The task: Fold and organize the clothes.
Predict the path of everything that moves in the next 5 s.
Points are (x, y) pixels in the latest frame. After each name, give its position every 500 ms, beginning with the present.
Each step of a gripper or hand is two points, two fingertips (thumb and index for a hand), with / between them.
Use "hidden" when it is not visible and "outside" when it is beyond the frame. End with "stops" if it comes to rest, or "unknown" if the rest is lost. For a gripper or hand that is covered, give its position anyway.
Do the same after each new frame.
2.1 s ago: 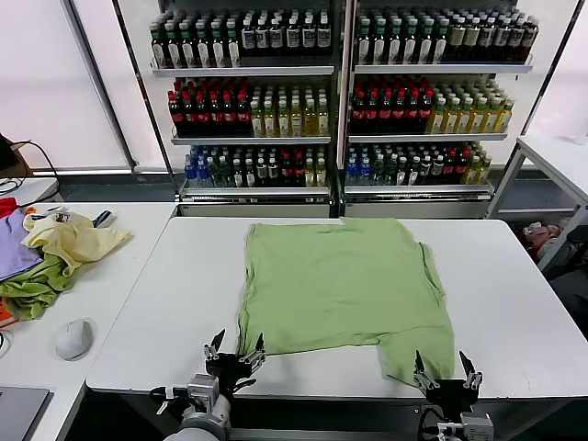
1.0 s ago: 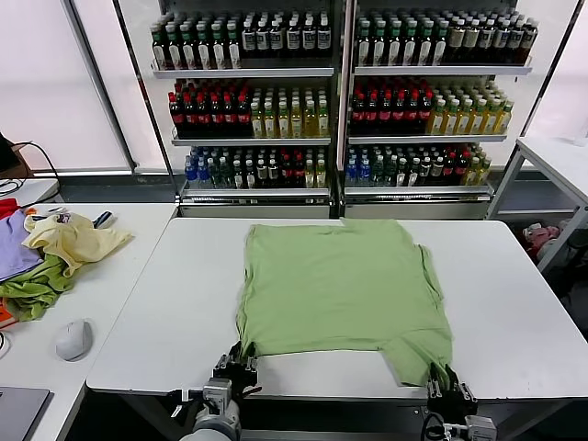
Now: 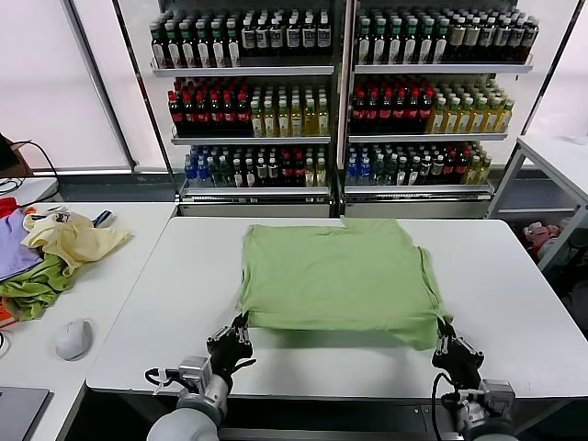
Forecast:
light green polo shirt: (339, 280) (337, 270) (336, 267) (337, 267) (337, 267) (336, 266) (335, 268) (335, 280) (333, 295) (331, 311) (331, 311)
robot's left gripper: (246, 311)/(249, 311) (248, 293)/(250, 294) (251, 285)/(253, 286) (238, 284)/(254, 288) (231, 295)/(264, 301) (234, 297)/(255, 300) (243, 302)/(246, 303) (244, 317)/(247, 317) (237, 345)/(241, 346) (215, 339)/(242, 344) (211, 308)/(248, 313)
robot's right gripper: (440, 302)/(436, 302) (437, 277)/(434, 277) (429, 276)/(424, 277) (447, 279)/(421, 282) (452, 295)/(418, 297) (438, 300)/(422, 301) (432, 306)/(428, 306) (431, 323)/(427, 324) (439, 335)/(426, 338) (455, 303)/(418, 310) (440, 263)/(404, 268)

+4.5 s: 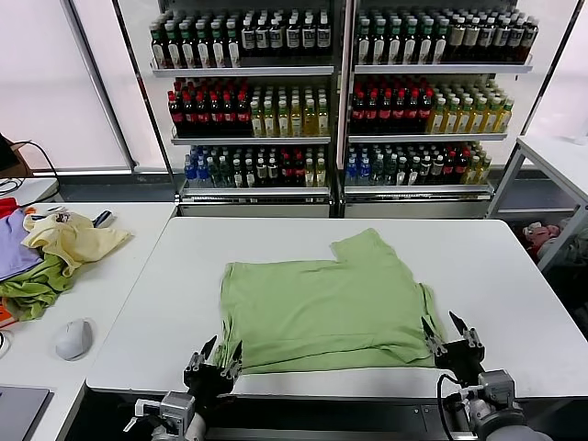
light green polo shirt: (331, 311) (331, 311) (331, 311) (331, 311) (330, 310) (329, 309) (328, 308) (327, 306) (329, 317) (327, 329) (326, 331)
grey handheld controller: hidden hidden (574, 166) (567, 175) (563, 180) hidden hidden hidden hidden hidden hidden
human hand: outside outside (582, 172)/(556, 182) (578, 165)/(550, 191) (575, 161)/(546, 196) outside outside outside outside outside outside
robot's left gripper: (215, 339)/(242, 344) (211, 308)/(248, 313) (215, 270)/(248, 273) (214, 261)/(245, 262) (222, 267)/(245, 268) (232, 273)/(238, 273) (234, 269)/(236, 269) (238, 259)/(240, 259) (237, 276)/(239, 276) (237, 305)/(241, 305) (221, 308)/(245, 311)
robot's right gripper: (455, 303)/(418, 310) (440, 263)/(404, 268) (419, 237)/(387, 241) (401, 230)/(372, 234) (383, 240)/(362, 242) (374, 249)/(370, 249) (375, 240)/(372, 240) (387, 235)/(384, 235) (402, 261)/(399, 261) (402, 293)/(400, 293) (411, 301)/(392, 304)

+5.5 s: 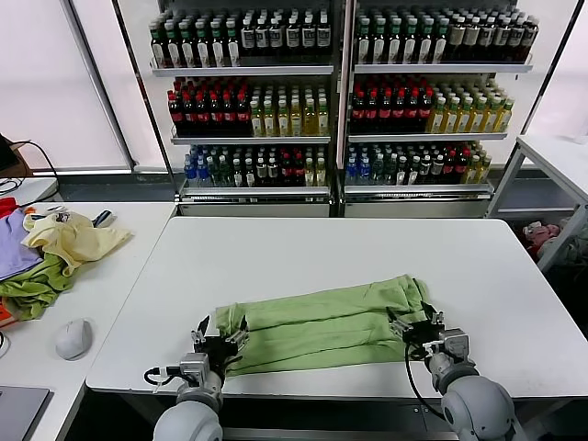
light green polo shirt: (326, 331) (325, 330) (311, 326) (286, 320) (260, 314) (268, 313) (277, 315) stops
robot's left gripper: (209, 319)/(246, 318) (218, 331)/(242, 328) (221, 325)/(225, 325) (159, 293)/(162, 293) (174, 272)/(176, 271) (247, 273)/(248, 272) (291, 282)/(295, 281) (301, 285)/(325, 287) (236, 282)/(269, 282) (210, 298)/(244, 296) (227, 307)/(248, 305)
robot's right gripper: (421, 309)/(386, 315) (423, 309)/(388, 315) (426, 304)/(390, 310) (426, 296)/(390, 303) (425, 296)/(389, 303) (428, 297)/(392, 304) (428, 297)/(392, 303) stops

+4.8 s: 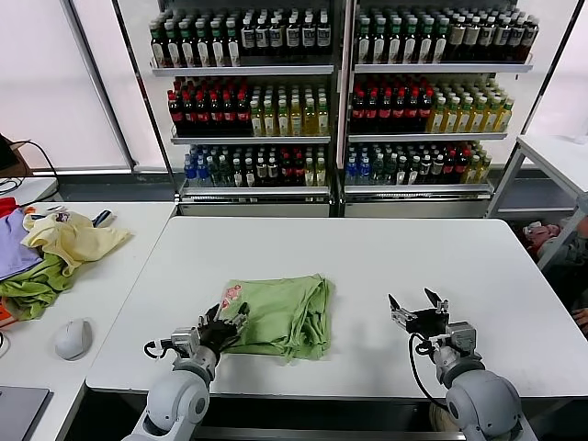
light green polo shirt: (275, 317) (277, 317) (262, 315) (208, 303) (181, 295) (236, 291) (285, 303) (285, 303) (285, 303) (287, 302) (308, 292)
grey handheld controller: hidden (580, 201) (564, 192) hidden hidden hidden hidden hidden hidden hidden hidden
human hand: outside (576, 201)/(575, 211) (549, 194)/(550, 212) outside outside outside outside outside outside outside outside
robot's left gripper: (219, 306)/(247, 304) (235, 307)/(243, 306) (231, 301)/(233, 300) (165, 278)/(167, 277) (171, 260)/(173, 259) (274, 268)/(276, 268) (331, 278)/(345, 281) (290, 269)/(326, 273) (215, 280)/(253, 279) (196, 291)/(235, 289) (195, 296)/(235, 293)
robot's right gripper: (425, 294)/(389, 300) (426, 293)/(390, 299) (427, 292)/(390, 298) (424, 289)/(388, 295) (428, 291)/(391, 297) (437, 290)/(399, 296) (435, 282)/(398, 287) (403, 279)/(368, 283) (359, 273)/(327, 275) (337, 276)/(319, 278) (352, 267)/(349, 267)

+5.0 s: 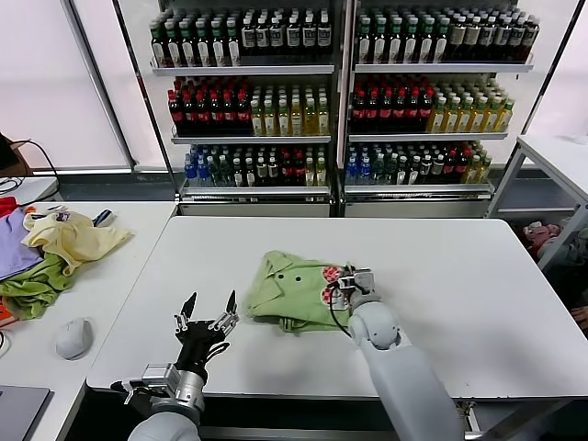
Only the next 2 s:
light green polo shirt: (307, 292) (324, 288) (341, 283) (357, 278) (357, 278)
robot's left gripper: (195, 296)/(234, 293) (203, 300)/(242, 297) (205, 303)/(245, 302) (213, 303)/(254, 304) (221, 299)/(262, 303)
robot's right gripper: (350, 268)/(346, 269) (391, 248)/(387, 249) (422, 236)/(401, 240) (448, 267)/(410, 271) (452, 294)/(411, 299)

